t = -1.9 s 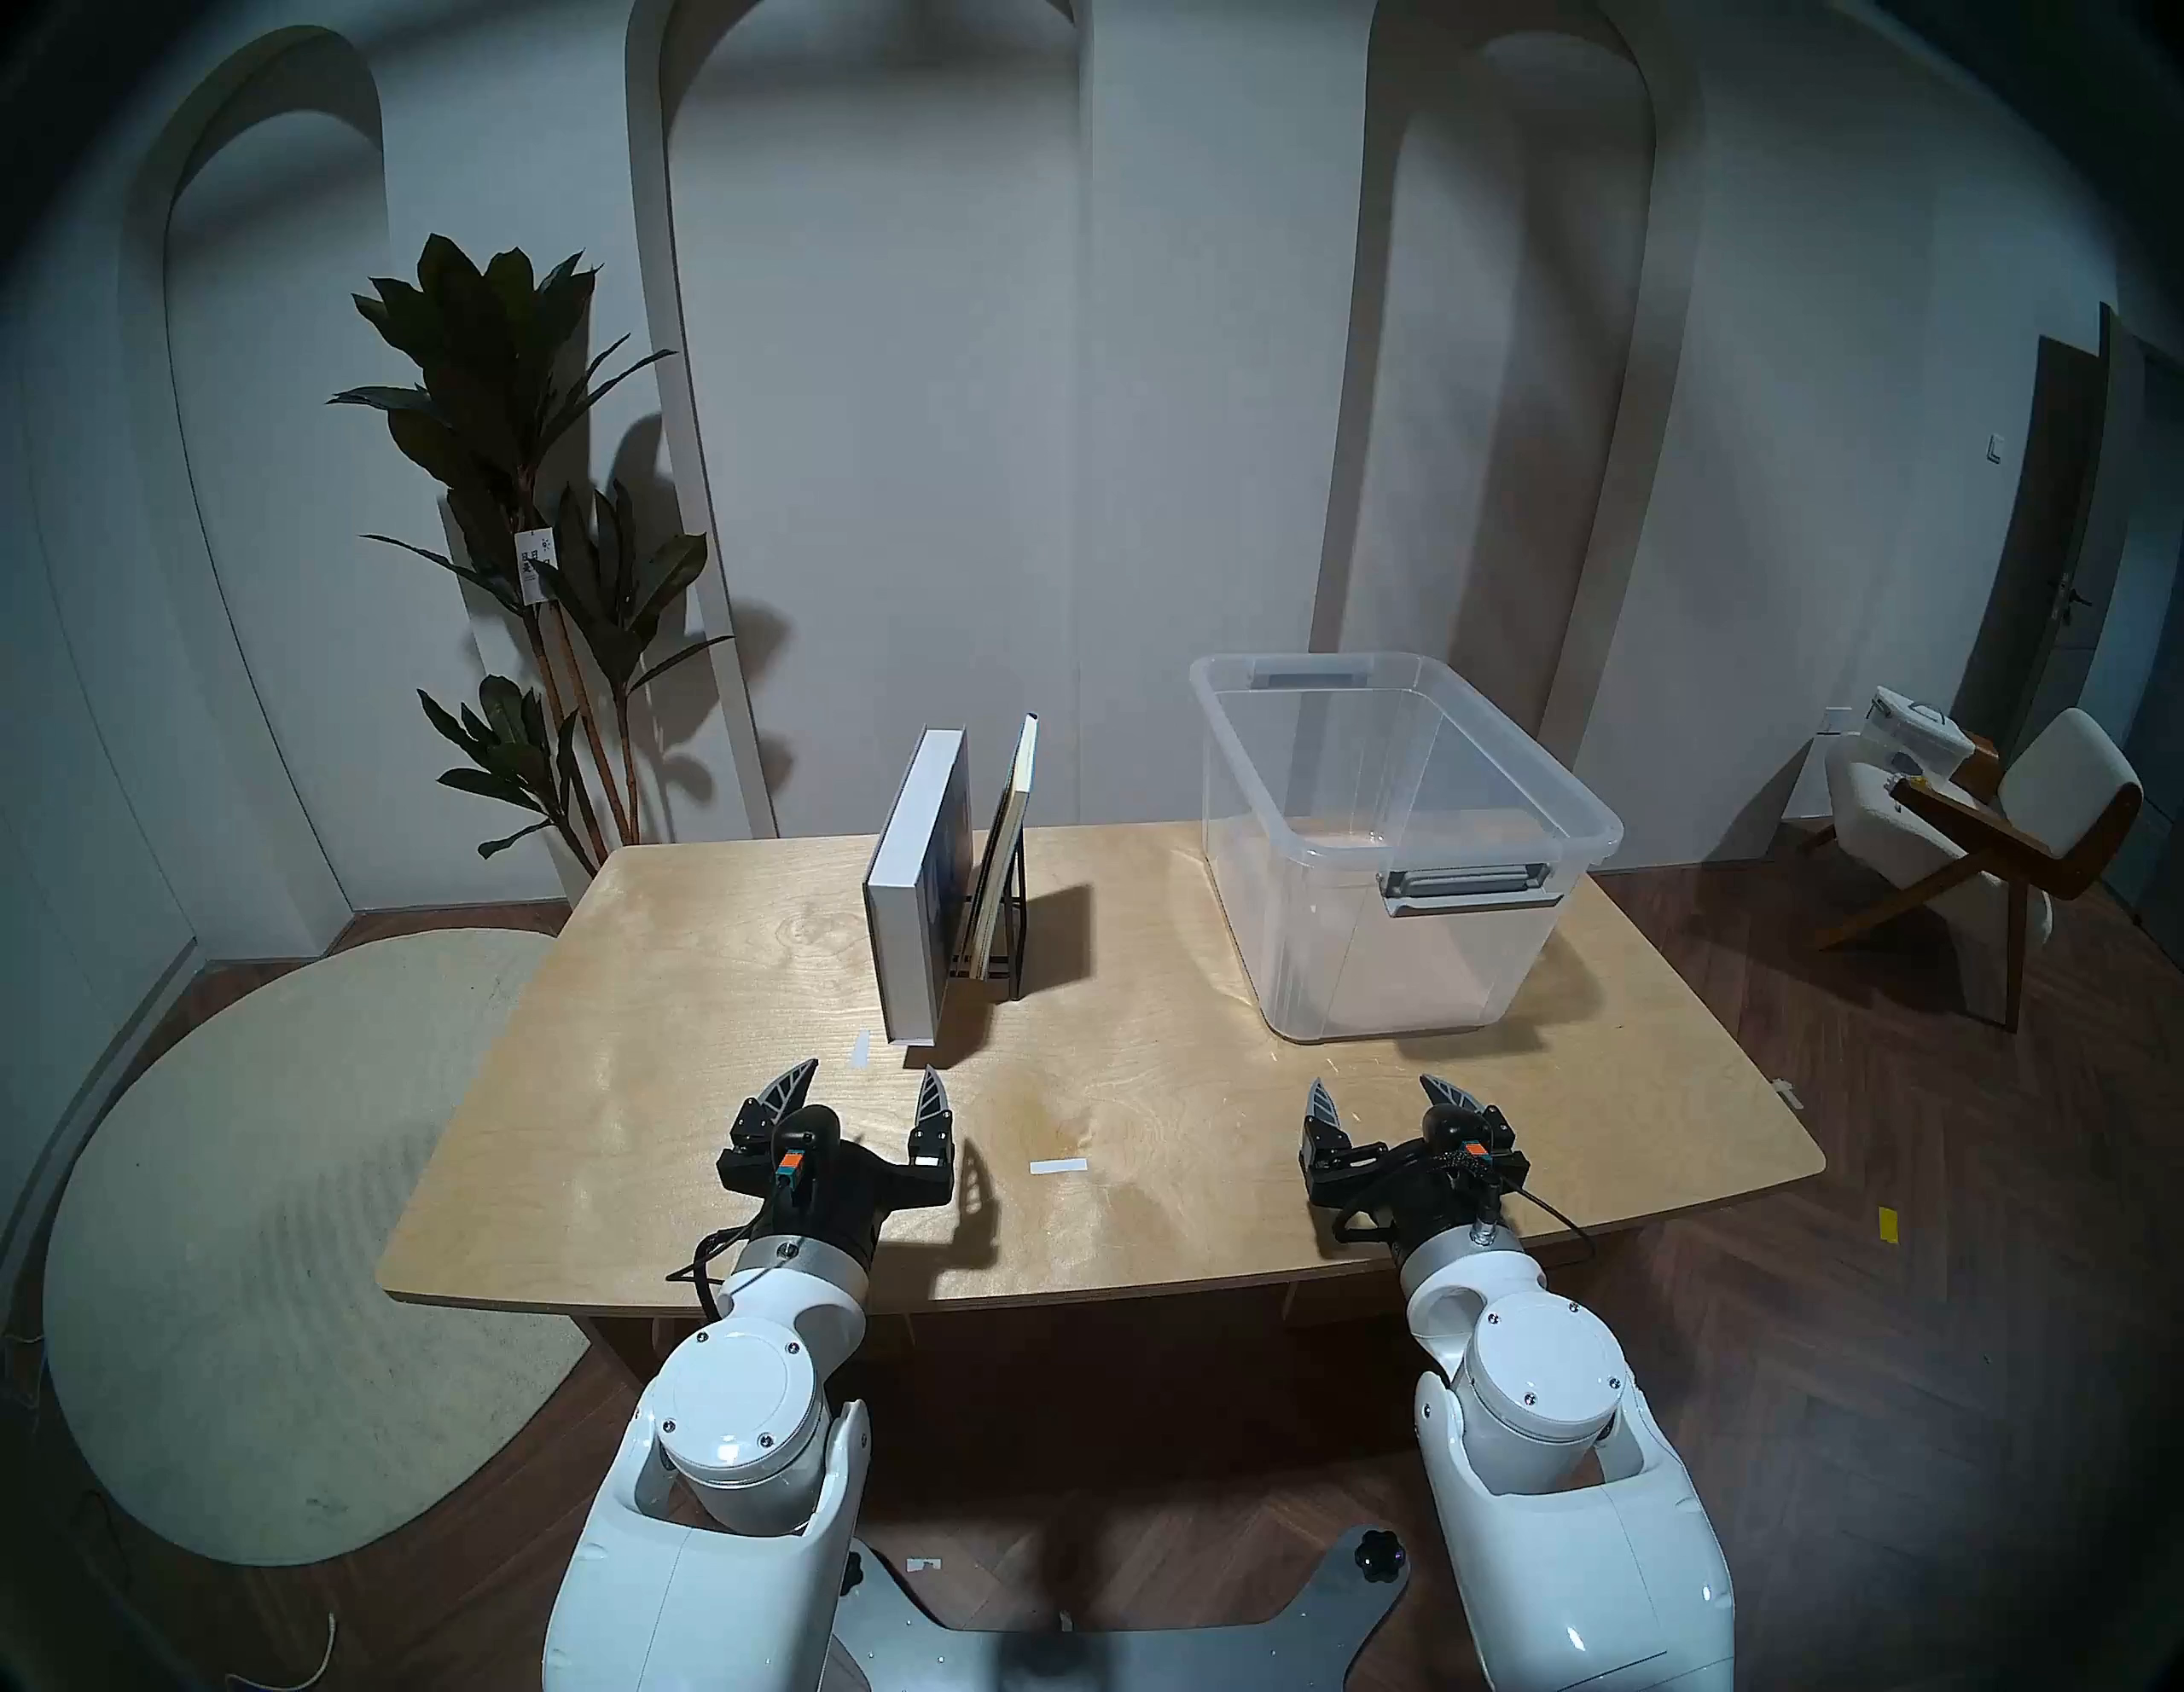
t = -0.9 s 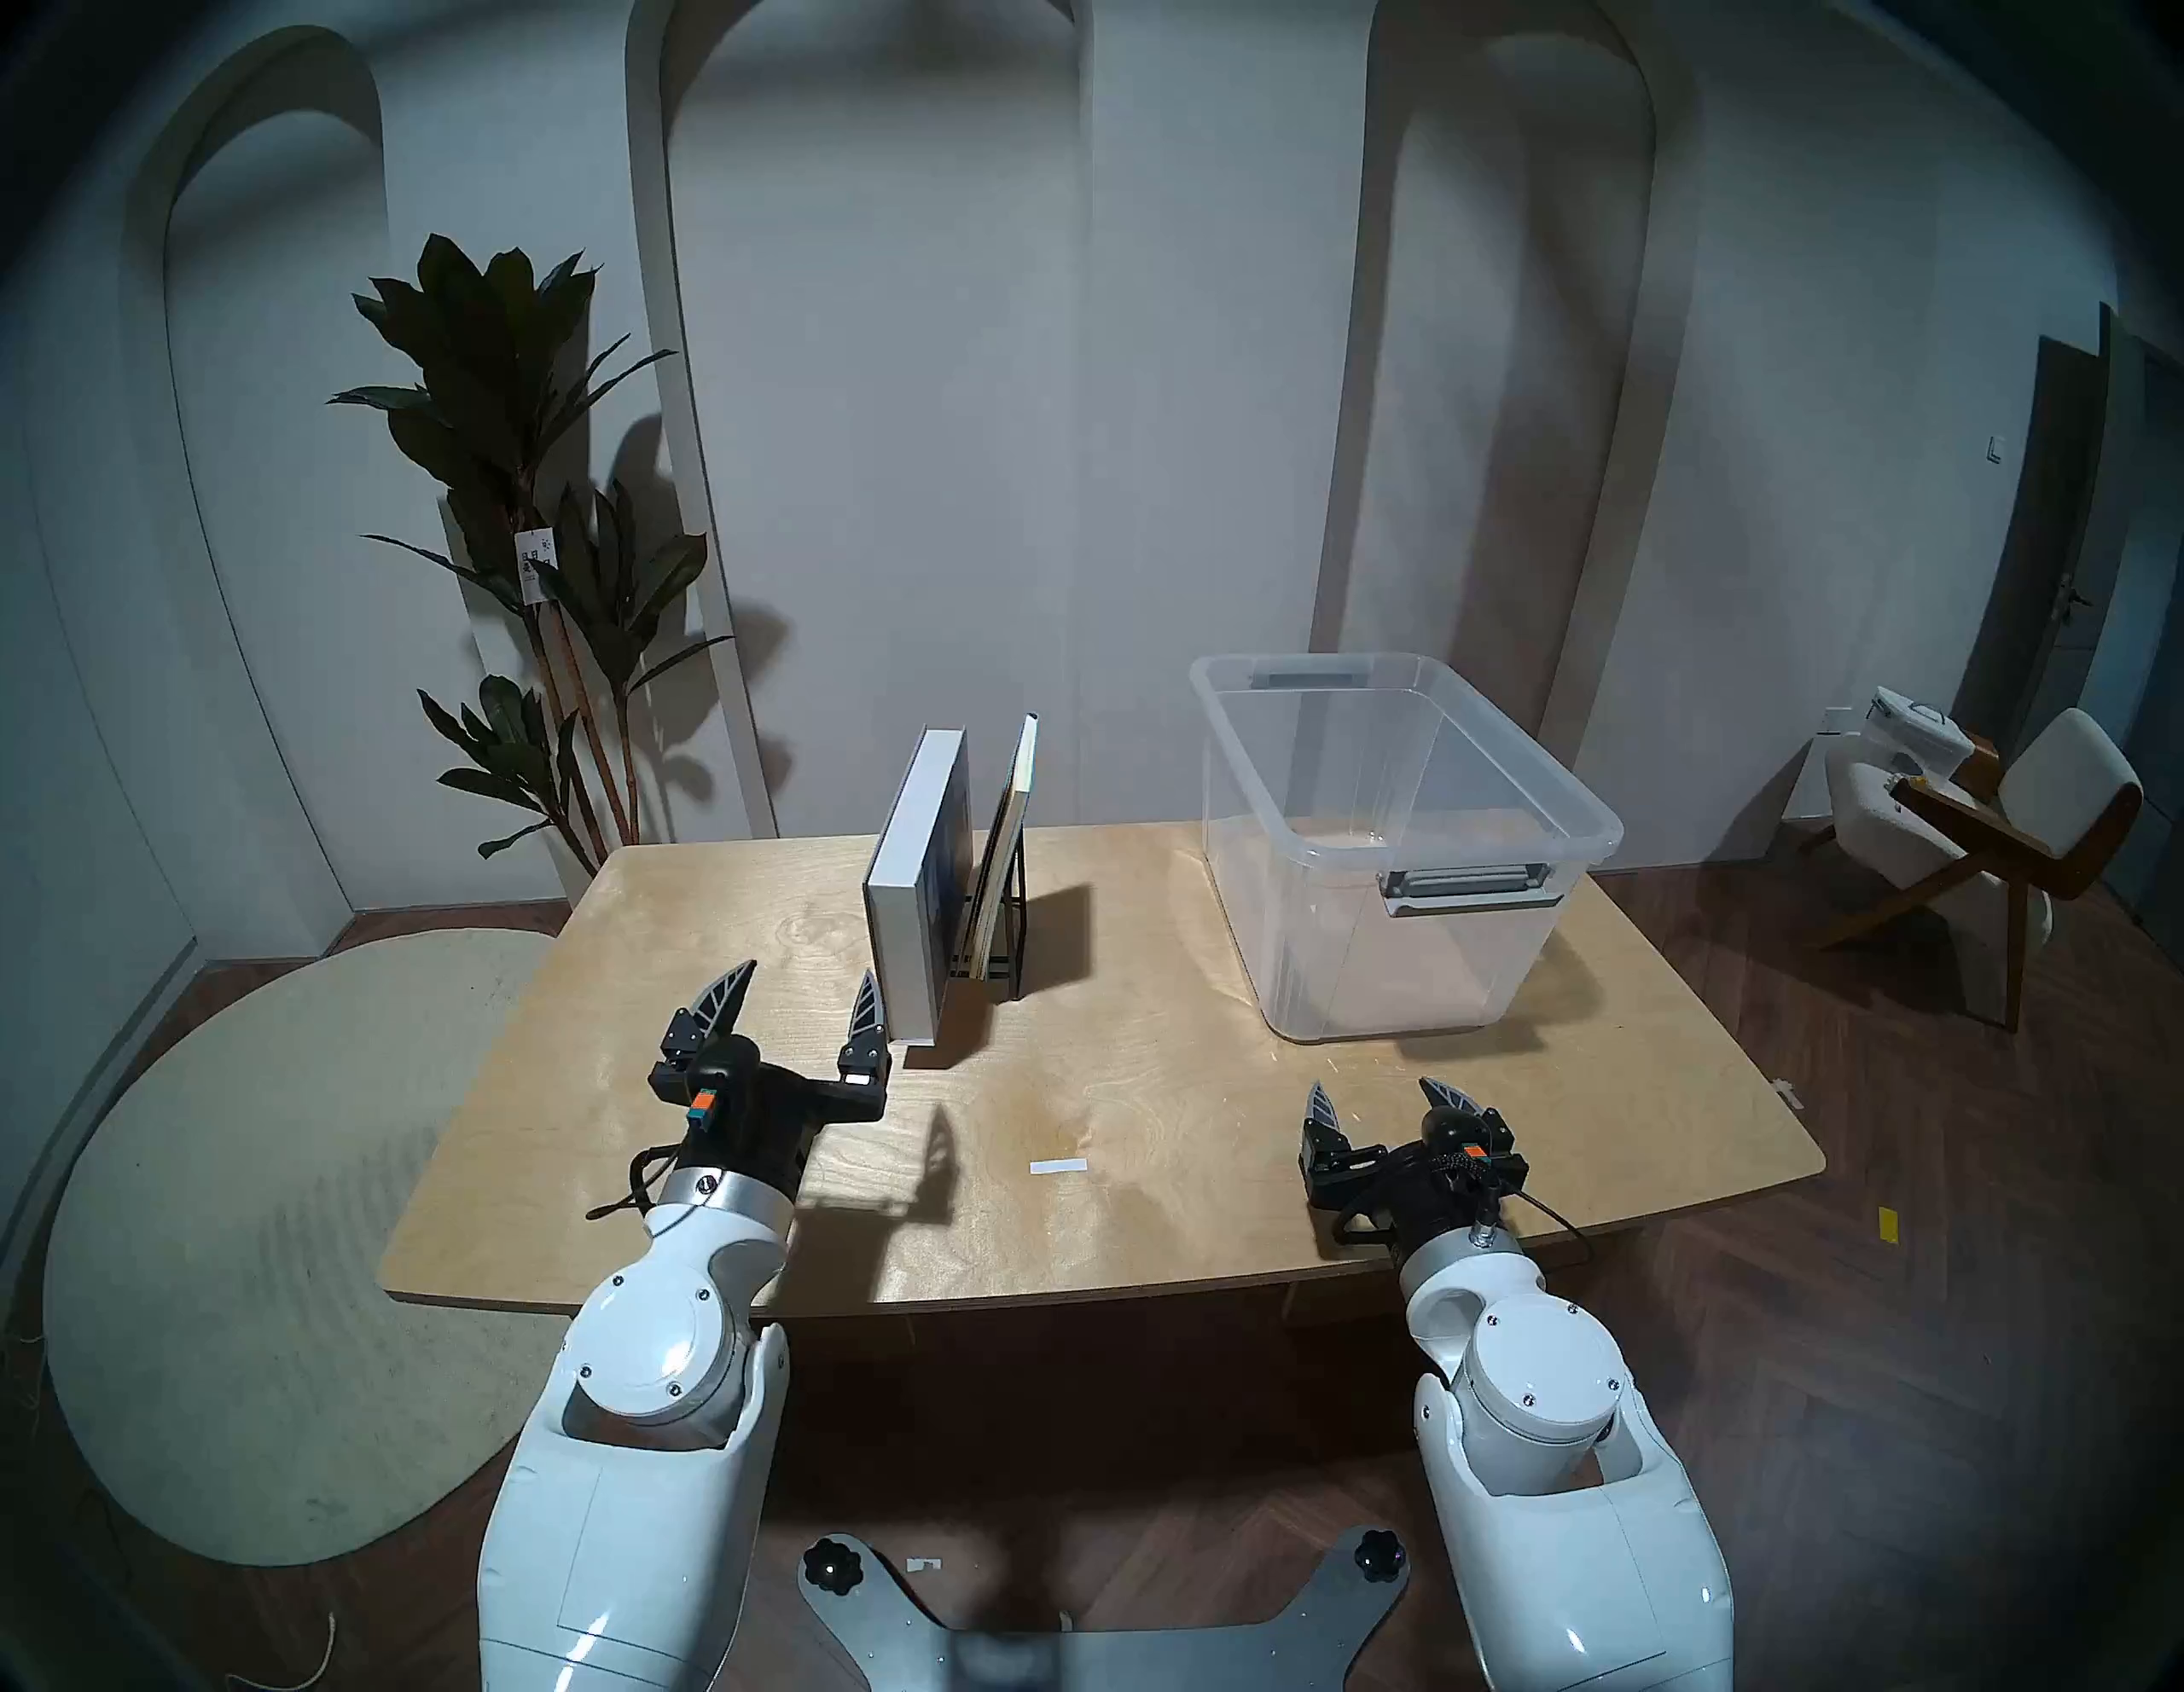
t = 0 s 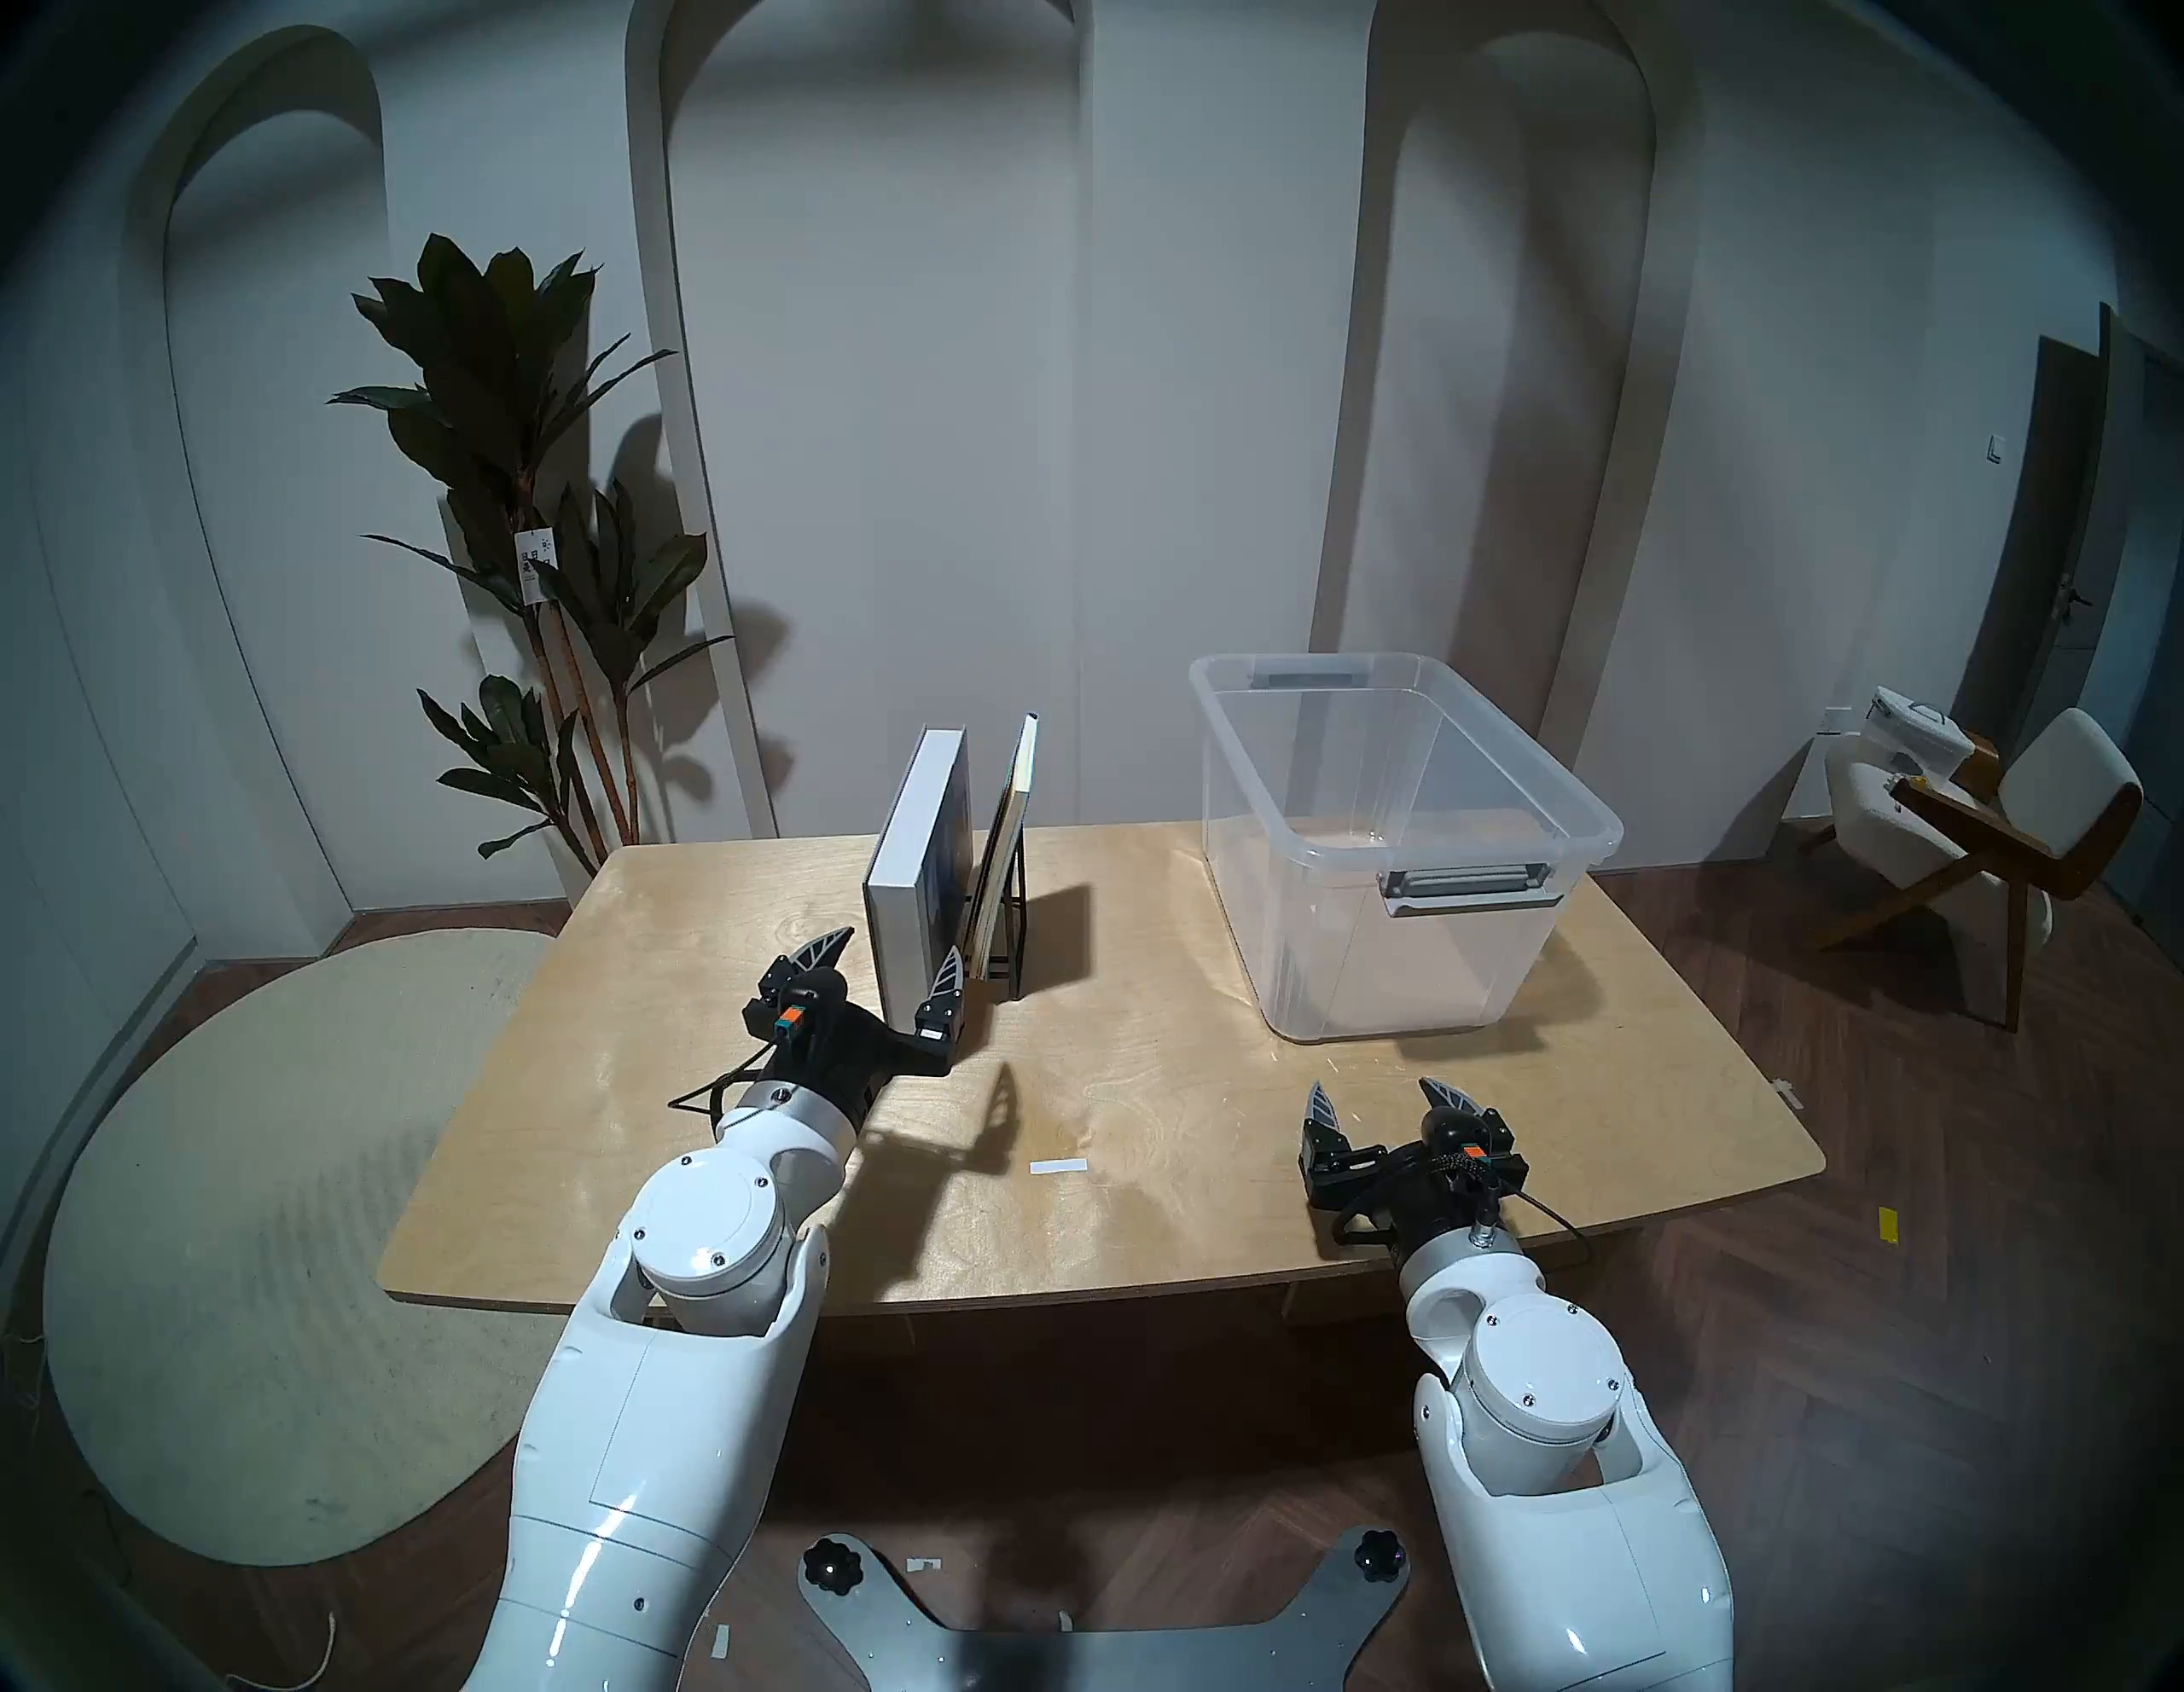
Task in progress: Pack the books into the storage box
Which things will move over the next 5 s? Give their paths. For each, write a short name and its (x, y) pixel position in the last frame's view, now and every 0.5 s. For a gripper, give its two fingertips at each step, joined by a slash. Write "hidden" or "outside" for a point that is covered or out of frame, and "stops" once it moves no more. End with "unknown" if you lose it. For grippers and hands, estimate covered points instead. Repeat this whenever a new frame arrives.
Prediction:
thick white book: (918, 884) (915, 884) (922, 877) (924, 825) (920, 659) (1000, 546) (1154, 533) (1291, 588) (1429, 643) (1491, 678) (1419, 672)
robot's left gripper: (841, 936)/(939, 954) (815, 937)/(909, 949) (830, 921)/(920, 933) (874, 884)/(906, 892) (833, 722)/(866, 740) (918, 594)/(945, 627) (1106, 567)/(1121, 607) (1291, 606)/(1295, 646) (1412, 665)/(1409, 704) (1445, 683)/(1439, 720) (1408, 669)/(1402, 704)

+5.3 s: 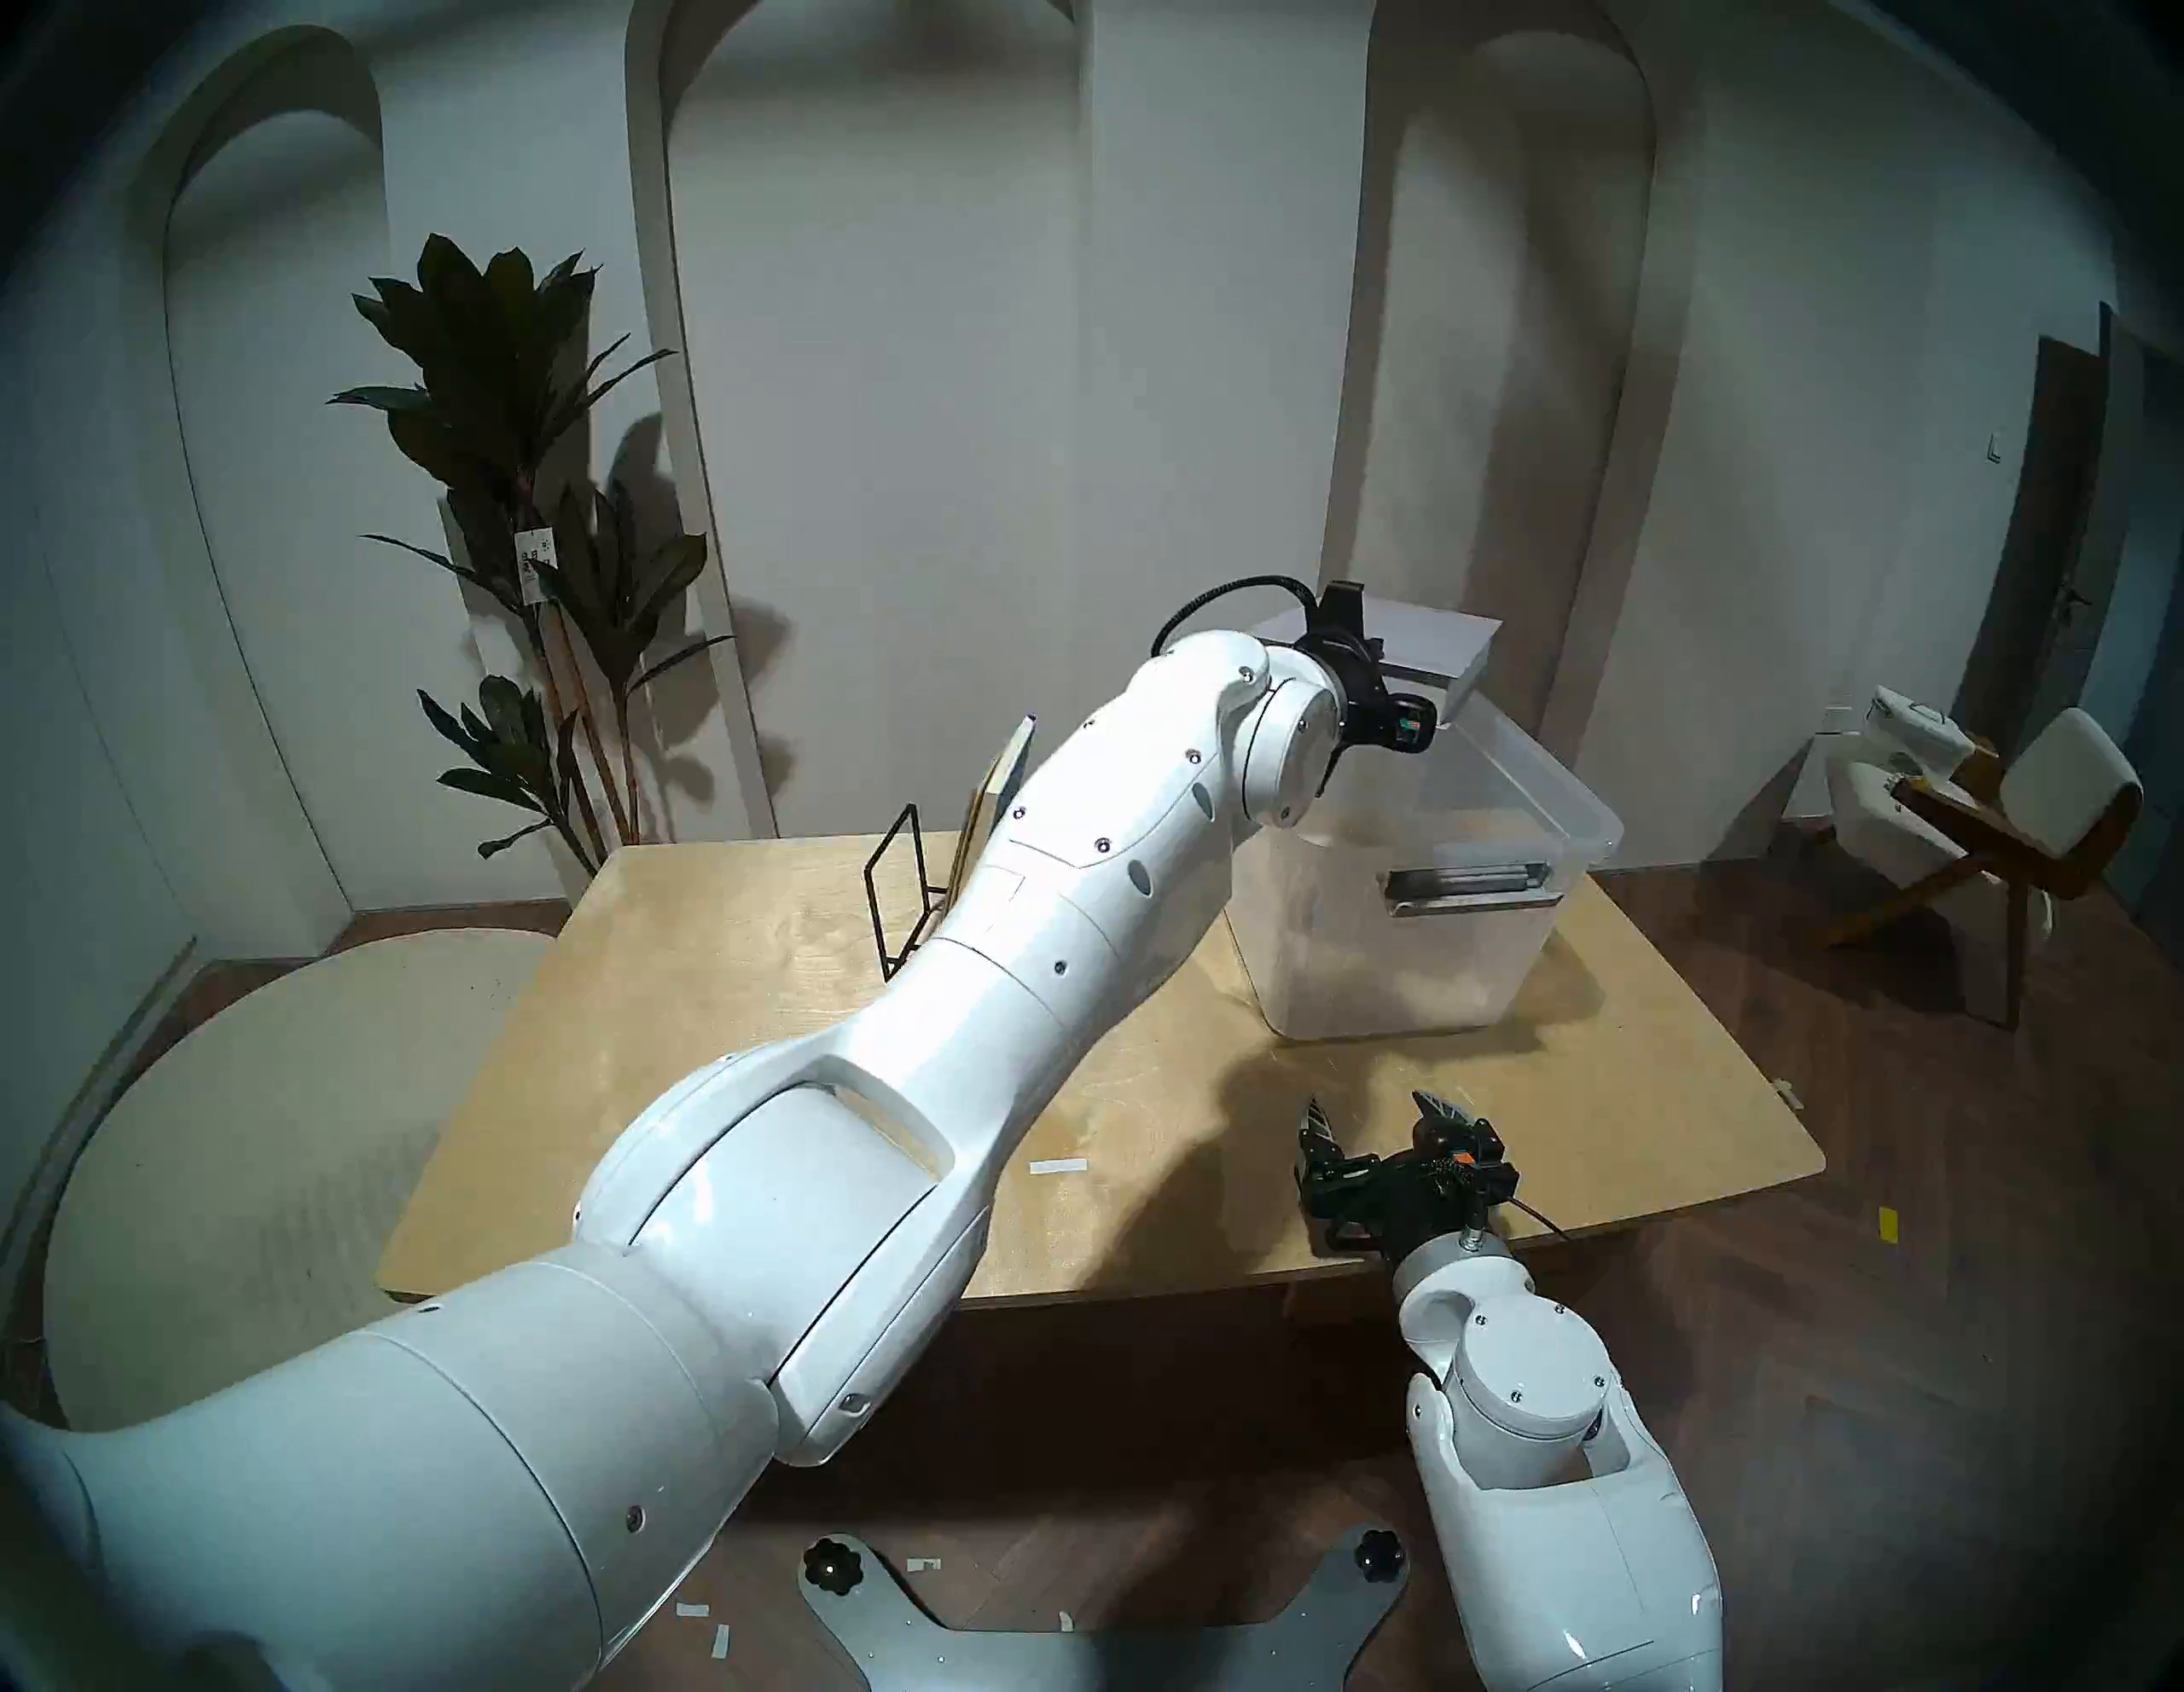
thick white book: (1375, 669) (1327, 675) (1365, 693) (1341, 791) (1347, 848) stops
robot's left gripper: (1361, 655)/(1354, 688) (1322, 653)/(1311, 684) (1359, 648)/(1347, 679) (1446, 599)/(1388, 691) (1386, 477)/(1324, 574) (1188, 414)/(1146, 518) (1021, 464)/(992, 565) (873, 465)/(855, 569) (831, 498)/(816, 603) (819, 522)/(806, 627) (811, 521)/(798, 626)
robot's right gripper: (1400, 1089)/(1304, 1095) (1401, 1083)/(1305, 1089) (1404, 1078)/(1307, 1084) (1404, 1082)/(1308, 1088) (1404, 1081)/(1308, 1087) (1404, 1081)/(1307, 1087) (1360, 1071)/(1263, 1079) (1259, 1050)/(1161, 1059) (1188, 966)/(1087, 974) (1130, 891)/(1027, 897) (1065, 874)/(964, 882)

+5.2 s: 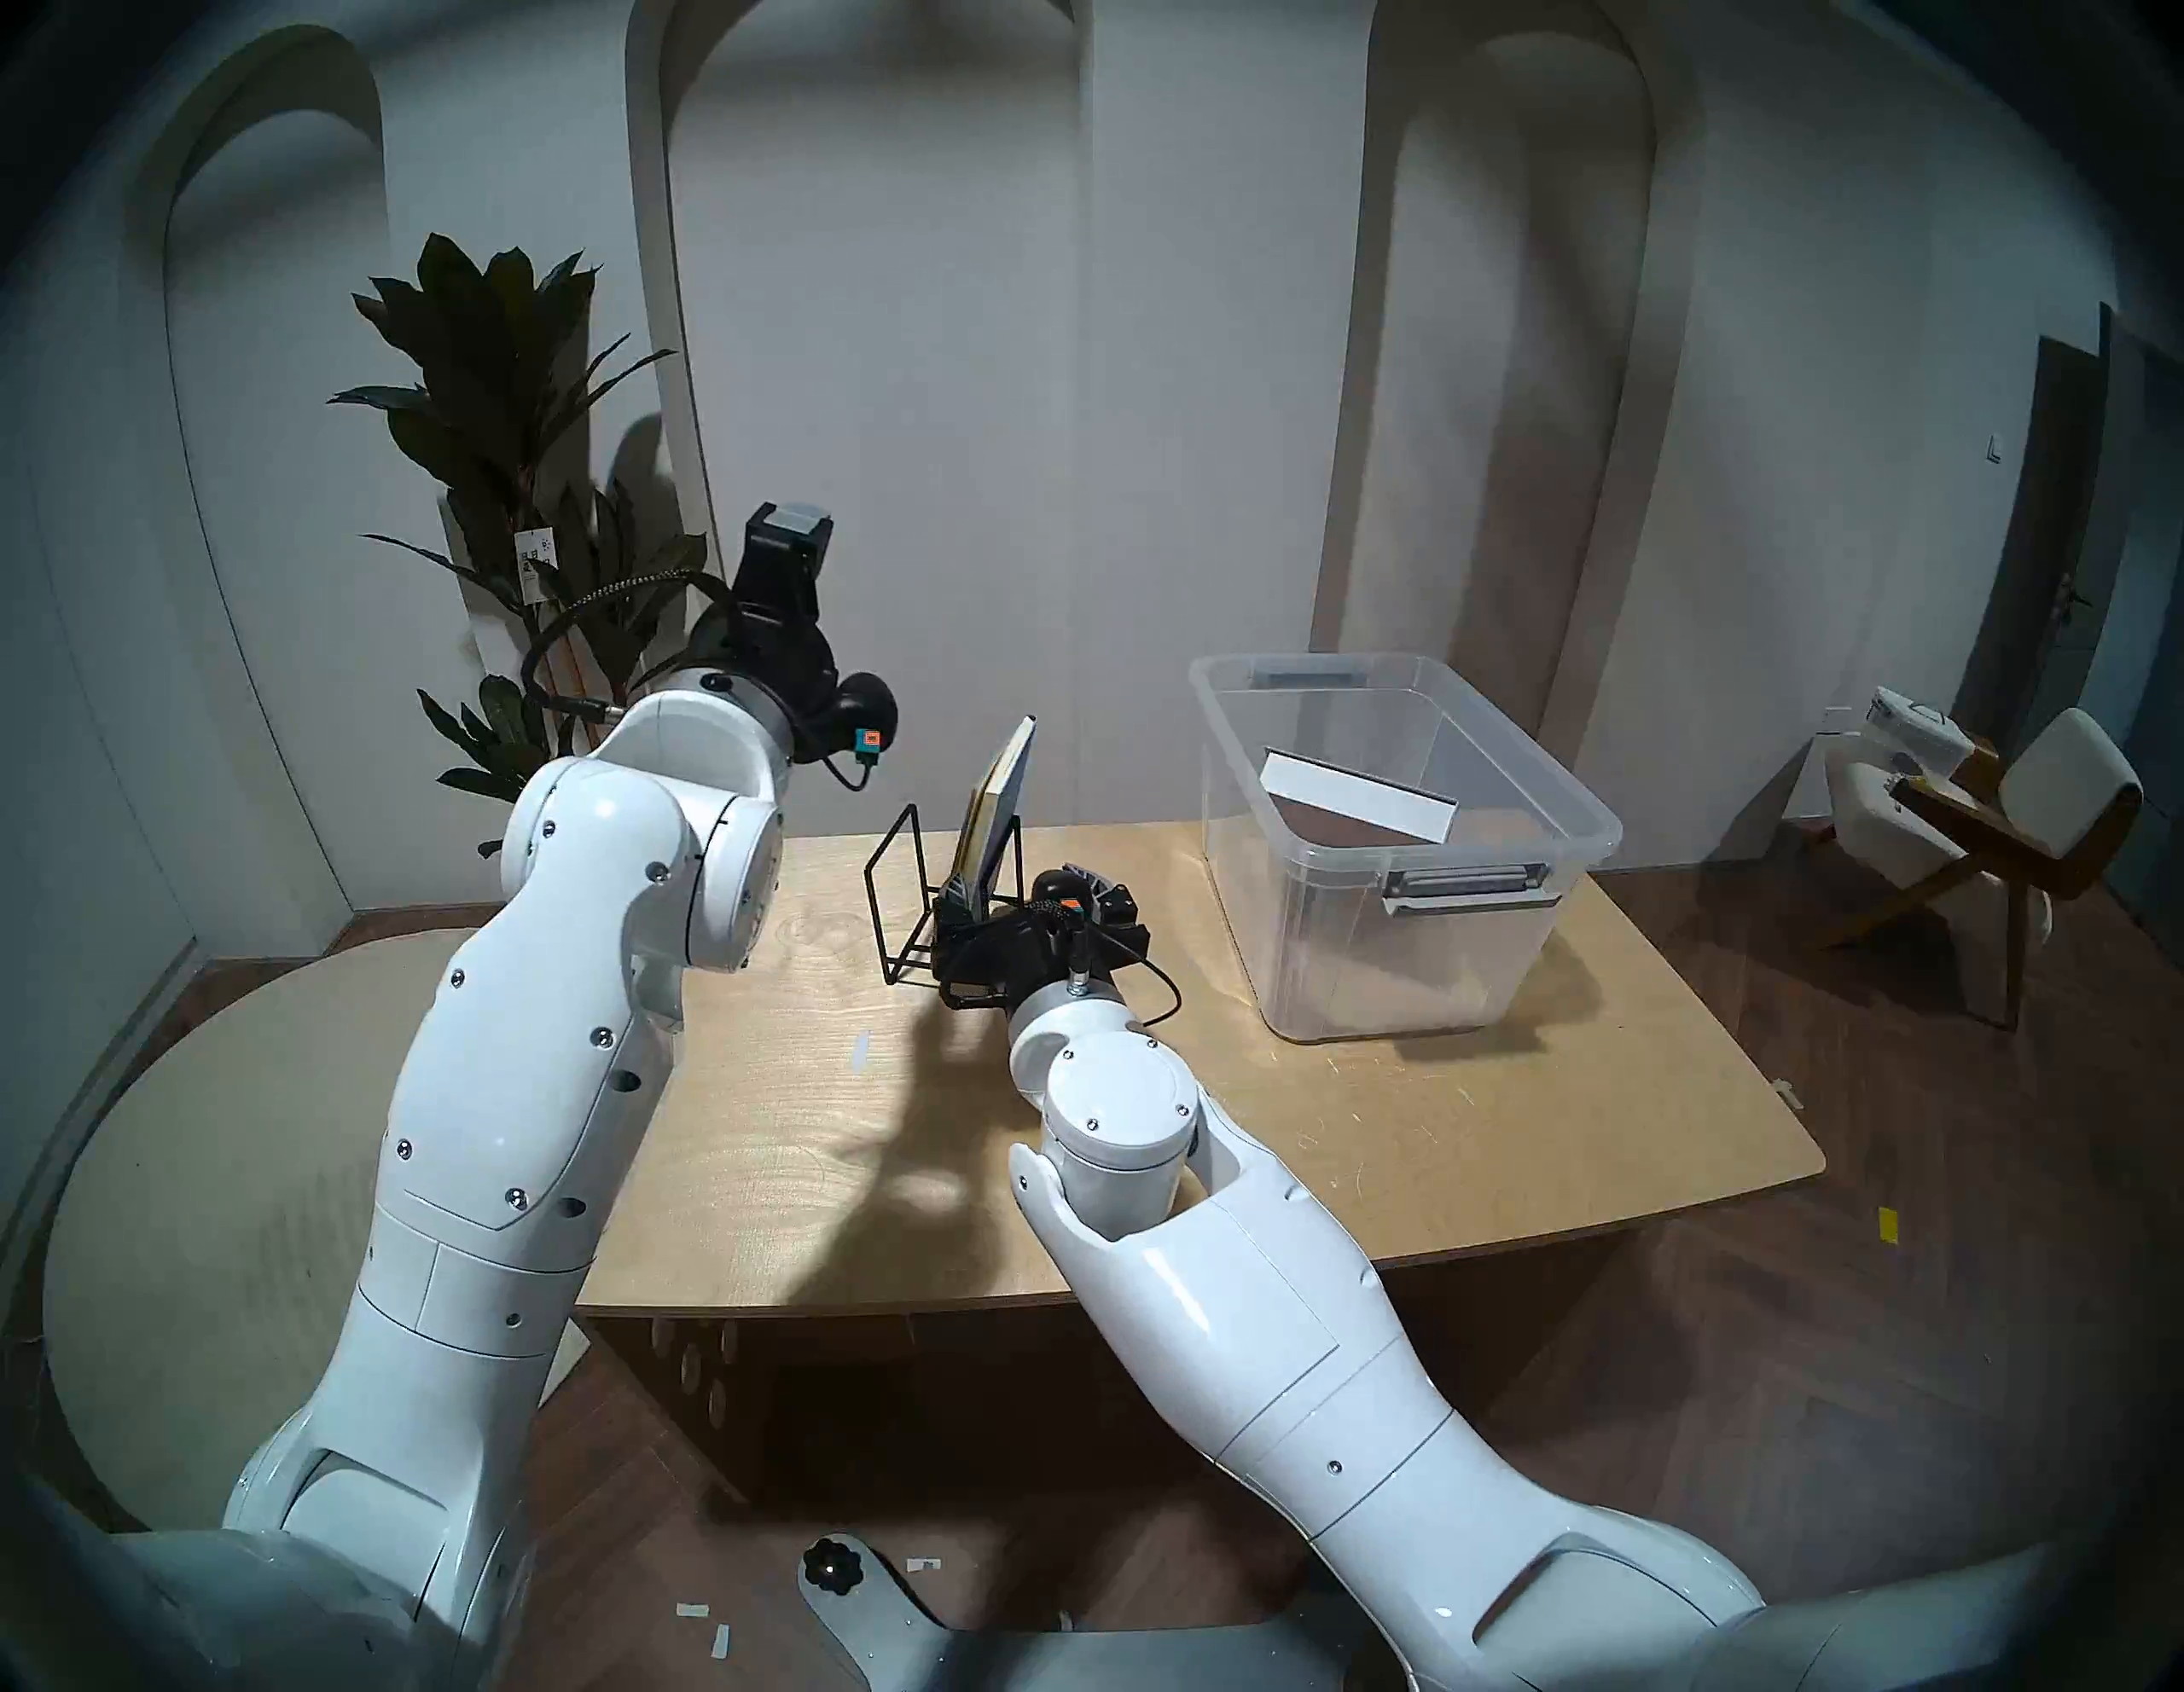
thin blue book: (986, 849) (988, 848) (989, 847) (1000, 839) (1010, 745) (1048, 590) (1235, 426) (1478, 484) (1479, 539) (1481, 593) hidden
robot's left gripper: (809, 520)/(796, 626) (805, 521)/(793, 627) (803, 523)/(791, 629) (800, 520)/(789, 626) (785, 504)/(776, 612) (753, 480)/(747, 591) (787, 508)/(780, 617) stops
robot's right gripper: (1047, 869)/(947, 876) (1020, 853)/(923, 856) (1017, 838)/(924, 834) (1025, 837)/(935, 830) (982, 790)/(977, 790) (1020, 608)/(1013, 607) (1183, 455)/(1177, 451) (1416, 494)/(1412, 488) (1462, 553)/(1458, 547) (1437, 593)/(1433, 588) (1419, 634)/(1416, 629)

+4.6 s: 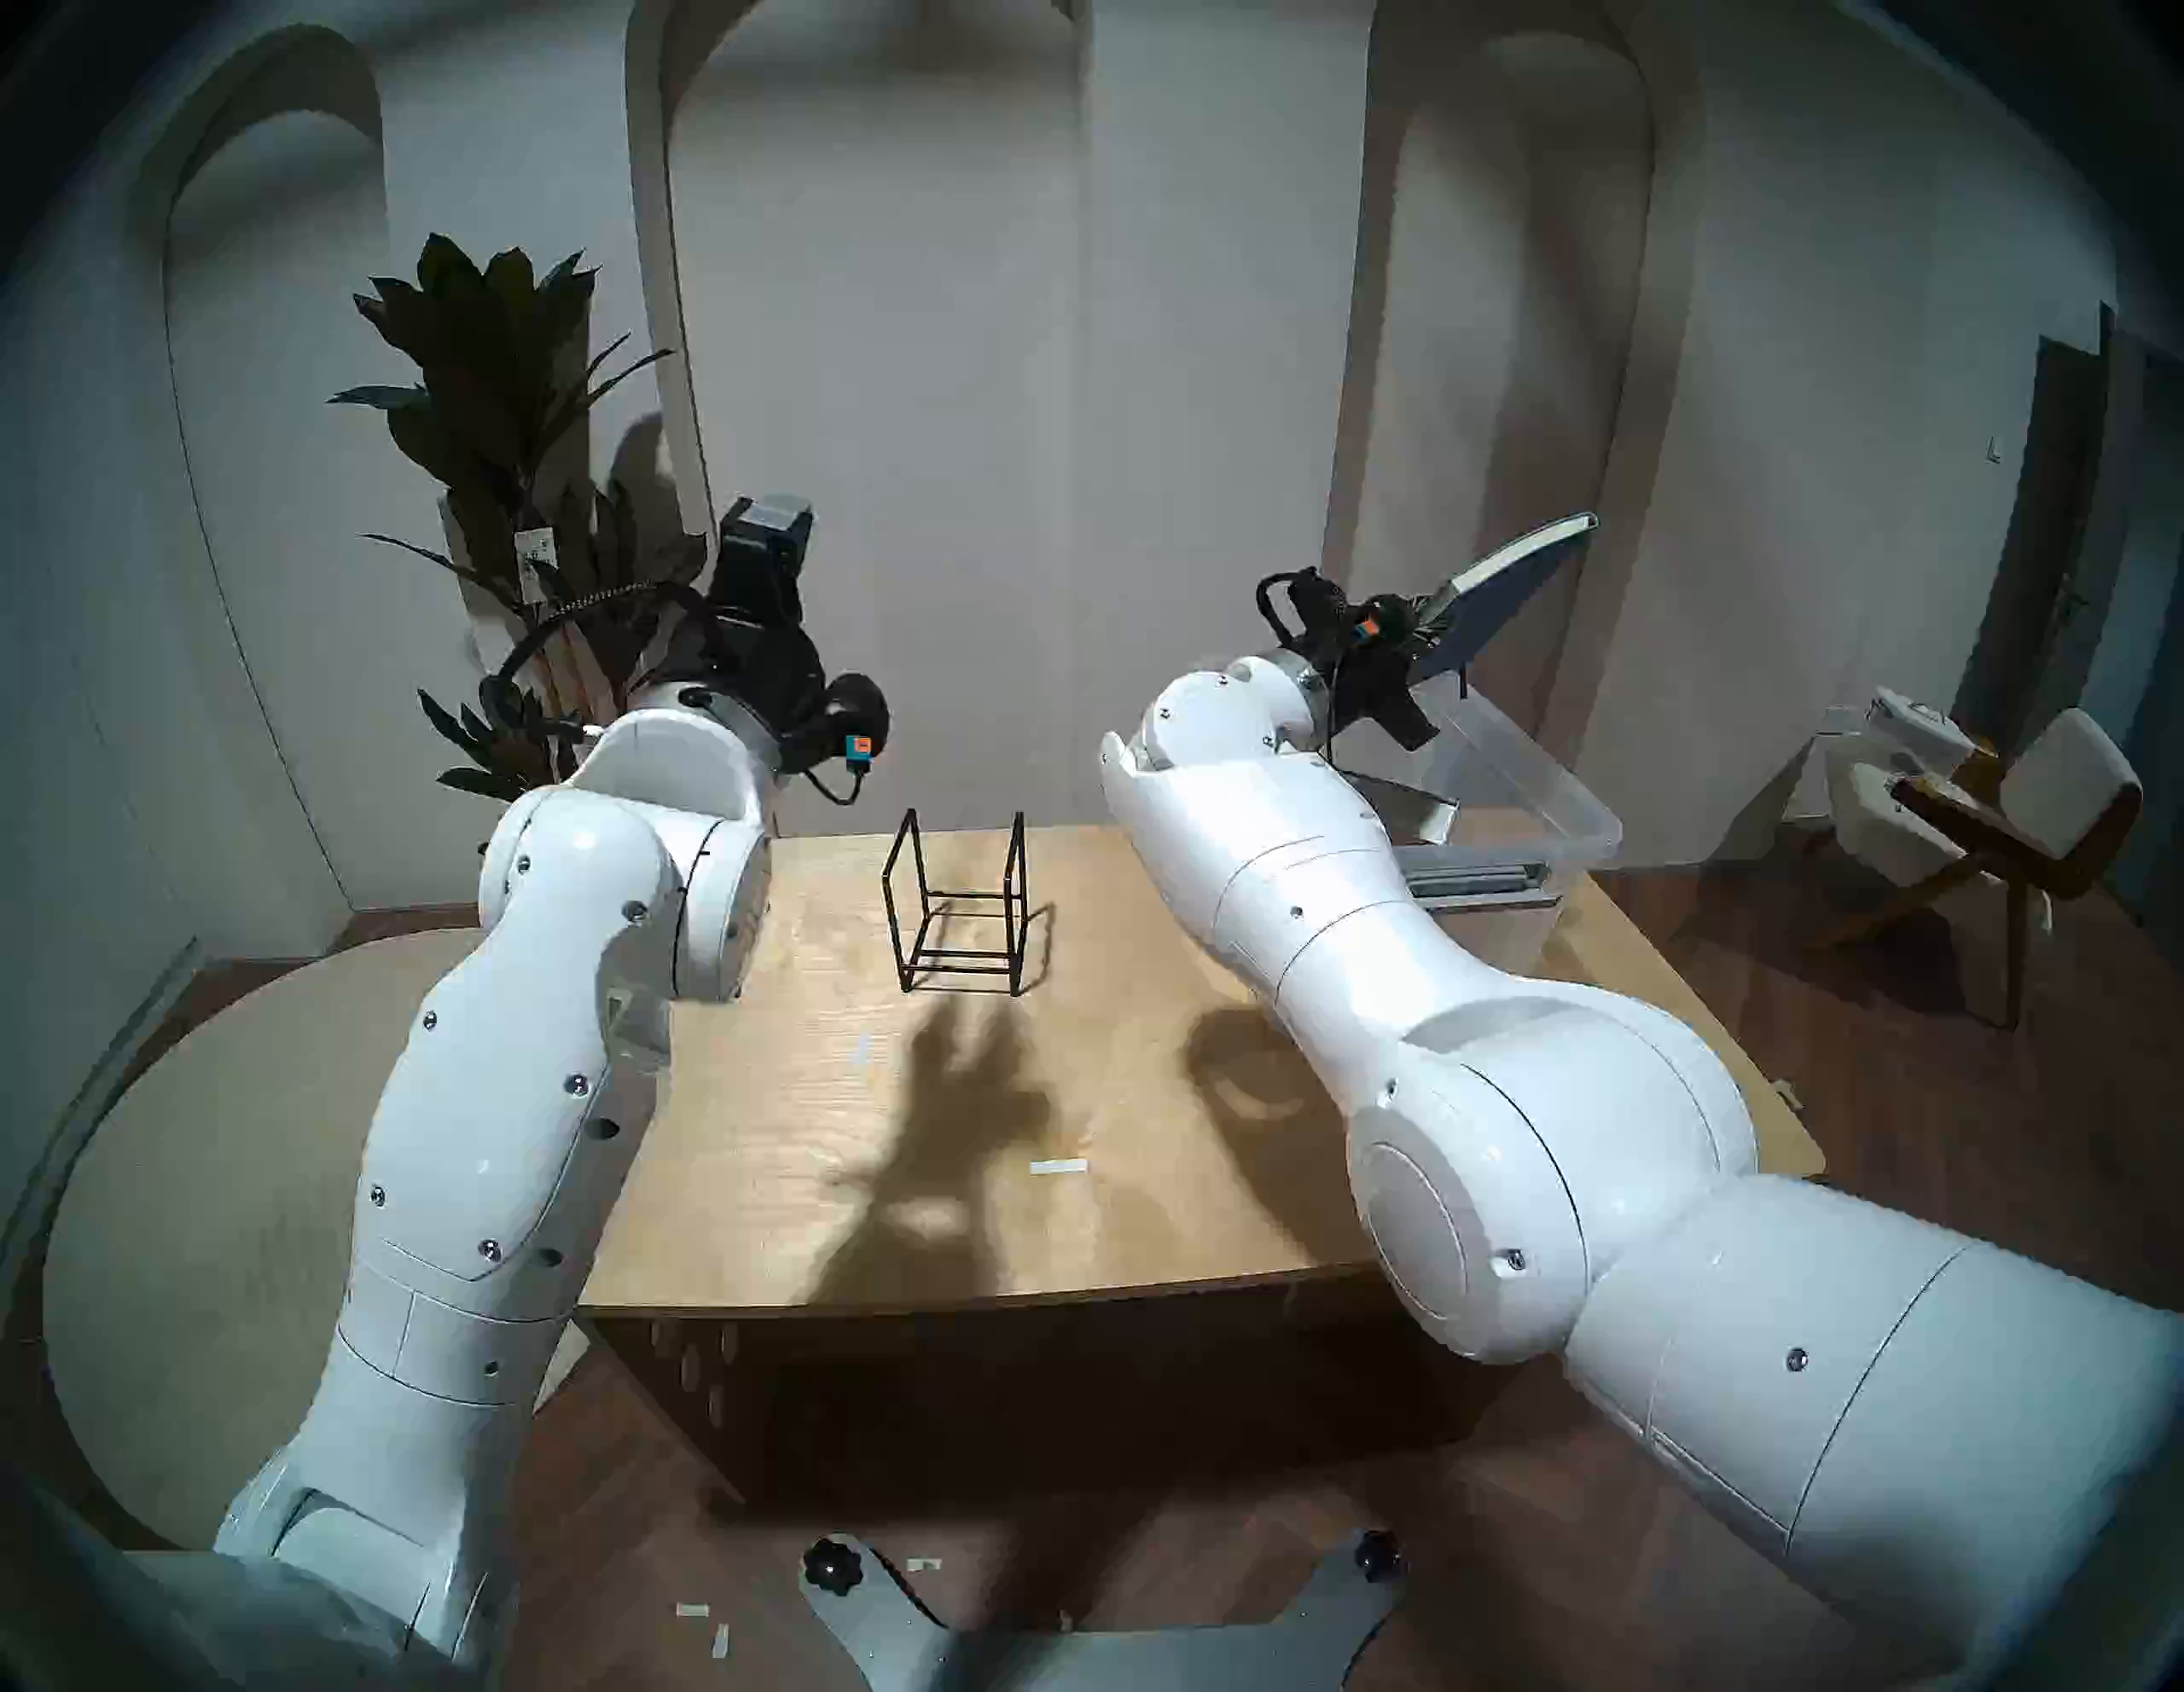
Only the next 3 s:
thin blue book: (1481, 604) hidden hidden hidden hidden (1382, 863) (1382, 863)
robot's right gripper: (1431, 601)/(1427, 596) (1418, 624)/(1414, 618) (1427, 576)/(1362, 494) (1377, 461)/(1286, 399) (1463, 442)/(1365, 392) (1638, 458)/(1540, 409) (1762, 493)/(1661, 452)

